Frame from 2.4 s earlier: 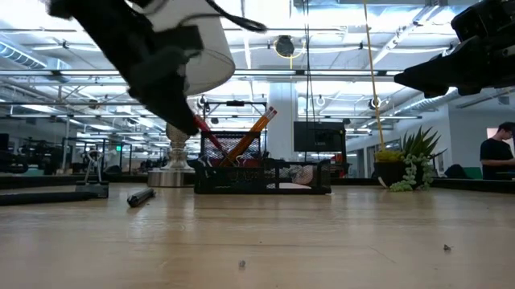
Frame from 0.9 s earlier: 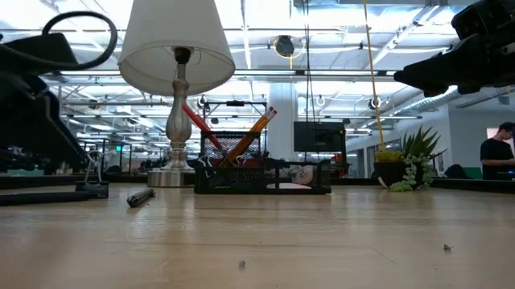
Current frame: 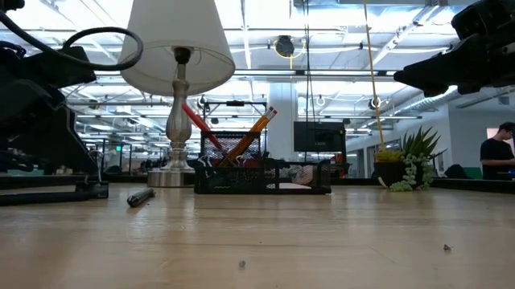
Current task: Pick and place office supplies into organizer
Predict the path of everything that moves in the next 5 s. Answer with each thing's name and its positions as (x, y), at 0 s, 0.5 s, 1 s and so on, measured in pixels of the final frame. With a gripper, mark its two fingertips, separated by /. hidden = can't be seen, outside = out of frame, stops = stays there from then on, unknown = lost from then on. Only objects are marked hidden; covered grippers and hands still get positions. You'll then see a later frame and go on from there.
black binder clip: (93, 181) (93, 181) (151, 153) (204, 145) (218, 173) stops
robot's left gripper: (99, 171)/(98, 172) (105, 166)/(105, 166) (155, 135)/(155, 134) (207, 126)/(208, 126) (223, 116)/(225, 114) (216, 118)/(217, 115) (166, 127)/(166, 122) (98, 142)/(97, 135) (84, 174)/(84, 168) (90, 172)/(92, 168) (68, 191)/(68, 193)

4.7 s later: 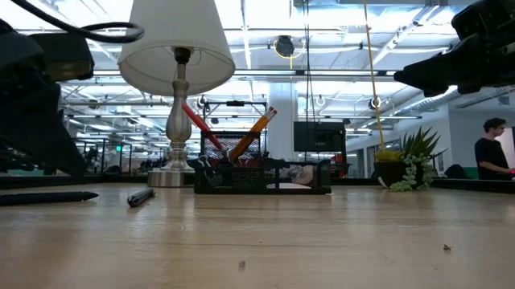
black pen: (45, 198) (45, 198) (45, 198) (51, 196) (57, 189) (75, 127) (142, 96) (195, 81) (219, 120) (224, 150) (225, 151)
robot's left gripper: (85, 175)/(87, 171) (73, 199)/(75, 203) (81, 208)/(86, 211) (91, 208)/(92, 208) (114, 188)/(115, 188) (134, 106)/(135, 105) (170, 61)/(172, 61) (220, 60)/(222, 59) (242, 50)/(246, 48) (255, 55)/(259, 53) (231, 65)/(231, 63)

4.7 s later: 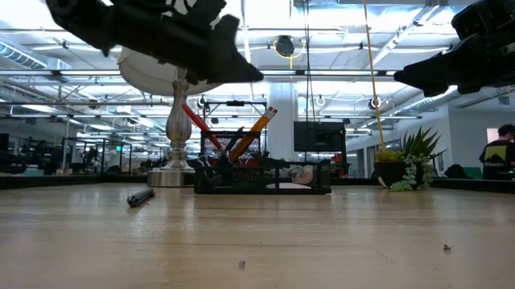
black pen: (141, 197) (141, 197) (141, 197) (141, 197) (141, 197) (141, 197) (141, 197) (101, 197) (97, 197) (102, 191) (136, 151)
robot's left gripper: (260, 75)/(264, 73) (199, 52)/(200, 44) (151, 125)/(168, 109) (150, 154)/(172, 143) (145, 179)/(172, 171) (133, 197)/(162, 194) (129, 203)/(158, 200) (136, 203)/(147, 203) (147, 196)/(154, 195) (157, 183)/(161, 182) (173, 164)/(176, 163)

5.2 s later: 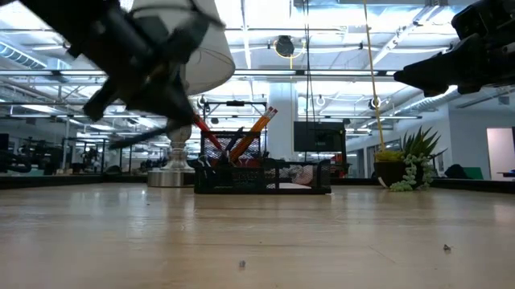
black pen: (150, 135) (208, 98) (229, 93) (239, 109) (245, 130) (253, 131) stops
robot's left gripper: (193, 126)/(197, 124) (233, 77)/(237, 76) (247, 69)/(251, 68) (256, 81)/(259, 80) (263, 105)/(268, 104) (260, 110)/(266, 109) (261, 94)/(267, 93) (273, 42)/(278, 36) (226, 63)/(223, 55) (157, 54)/(151, 45) (123, 64)/(115, 57)
robot's right gripper: (405, 73)/(396, 77) (405, 73)/(396, 77) (405, 73)/(396, 78) (405, 73)/(396, 77) (405, 73)/(396, 77) (405, 73)/(396, 77) (405, 73)/(396, 77) (405, 73)/(396, 77) (403, 53)/(394, 63) (374, 89)/(373, 106) (307, 97)/(319, 116)

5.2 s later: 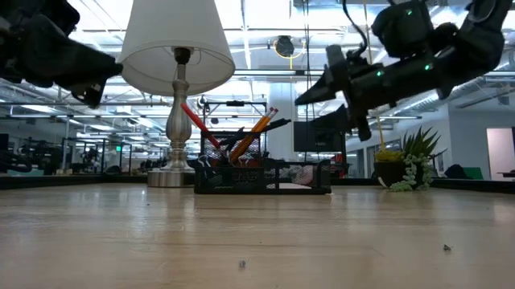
black binder clip: (218, 173) (218, 173) (218, 173) (217, 173) (213, 174) (208, 174) stops
black pen: (255, 132) (254, 132) (253, 132) (247, 132) stops
black mesh desk organizer: (259, 168) (259, 168) (259, 168) (258, 168) (254, 168) (249, 168) stops
robot's left gripper: (121, 65)/(114, 58) (115, 59)/(107, 52) (104, 54)/(94, 46) (109, 62)/(101, 54) (110, 69)/(103, 61) (111, 81)/(105, 74) (118, 92)/(114, 86) (123, 88)/(119, 83) (111, 89)/(106, 84) (107, 81)/(103, 77) (105, 80)/(100, 76)
robot's right gripper: (295, 100)/(307, 120) (268, 107)/(282, 125) (269, 108)/(280, 122) (269, 99)/(270, 101) (245, 102)/(248, 105) (241, 83)/(247, 88) (292, 51)/(284, 64) (370, 71)/(356, 82) (409, 45)/(392, 56) (427, 50)/(410, 61) (430, 74)/(413, 83)

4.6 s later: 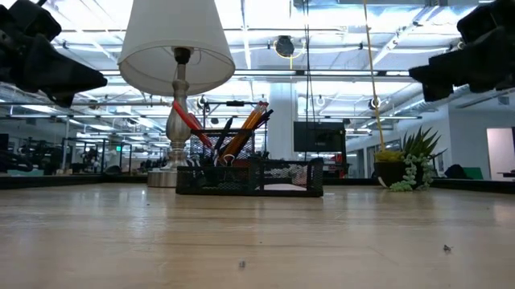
robot's right gripper: (429, 59)/(412, 69) (430, 76)/(413, 85) (427, 64)/(410, 74) stops

